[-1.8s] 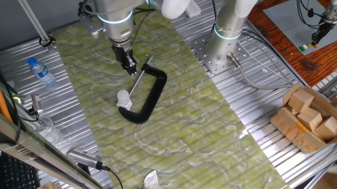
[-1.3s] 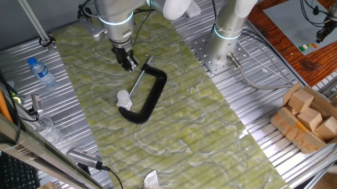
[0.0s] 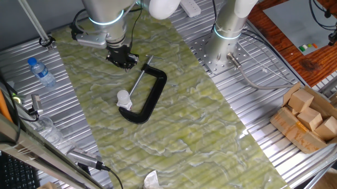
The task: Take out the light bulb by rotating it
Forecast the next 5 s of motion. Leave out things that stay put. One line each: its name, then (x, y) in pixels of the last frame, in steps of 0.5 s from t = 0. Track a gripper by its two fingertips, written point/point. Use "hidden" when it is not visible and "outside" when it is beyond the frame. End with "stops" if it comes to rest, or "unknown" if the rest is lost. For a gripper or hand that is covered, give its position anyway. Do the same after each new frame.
left gripper: (125, 71)/(128, 70) (121, 79)/(125, 79) (118, 88)/(121, 88) (117, 91)/(123, 91) (115, 92)/(125, 92) (114, 93)/(126, 93) (113, 93)/(126, 92) (112, 93)/(127, 93) (113, 93)/(129, 94) (114, 95)/(130, 95) (115, 97)/(131, 97)

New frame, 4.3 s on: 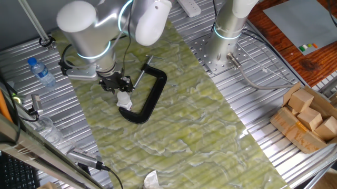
left gripper: (114, 94)/(130, 94) (115, 96)/(131, 96) (116, 98)/(131, 98) (116, 100)/(131, 100) (116, 101)/(131, 100) (117, 102)/(132, 100) (117, 102)/(132, 100) (117, 101)/(131, 99) stops

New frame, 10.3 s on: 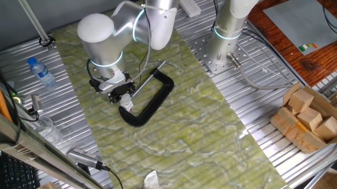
left gripper: (120, 103)/(131, 95) (120, 103)/(130, 96) (118, 101)/(131, 98) (118, 99)/(130, 100) (118, 98)/(130, 102) (119, 97)/(130, 103) stops

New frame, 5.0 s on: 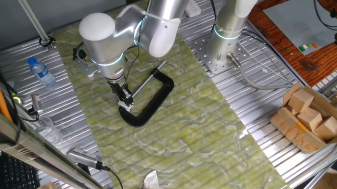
left gripper: (121, 97)/(129, 105) (120, 96)/(130, 105) (119, 97)/(131, 104) (119, 99)/(132, 102) (119, 101)/(131, 100) (119, 102)/(131, 98) (119, 103)/(131, 97) (119, 101)/(131, 99) (119, 99)/(131, 102) (120, 97)/(130, 104) (121, 97)/(129, 105)
right gripper: (334, 41)/(336, 44) (332, 41)/(335, 44) (326, 41)/(328, 44) (320, 41)/(323, 44) (319, 41)/(321, 43) (317, 41)/(320, 43) (316, 41)/(319, 43) stops

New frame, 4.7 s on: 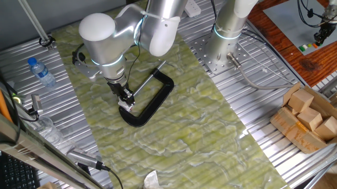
left gripper: (121, 97)/(130, 104) (122, 97)/(128, 106) (121, 96)/(129, 106) (120, 97)/(130, 105) (119, 99)/(131, 103) (119, 101)/(132, 100) (119, 103)/(132, 98) (120, 103)/(131, 97) (120, 103)/(131, 98) (119, 101)/(132, 100) (119, 100)/(133, 101)

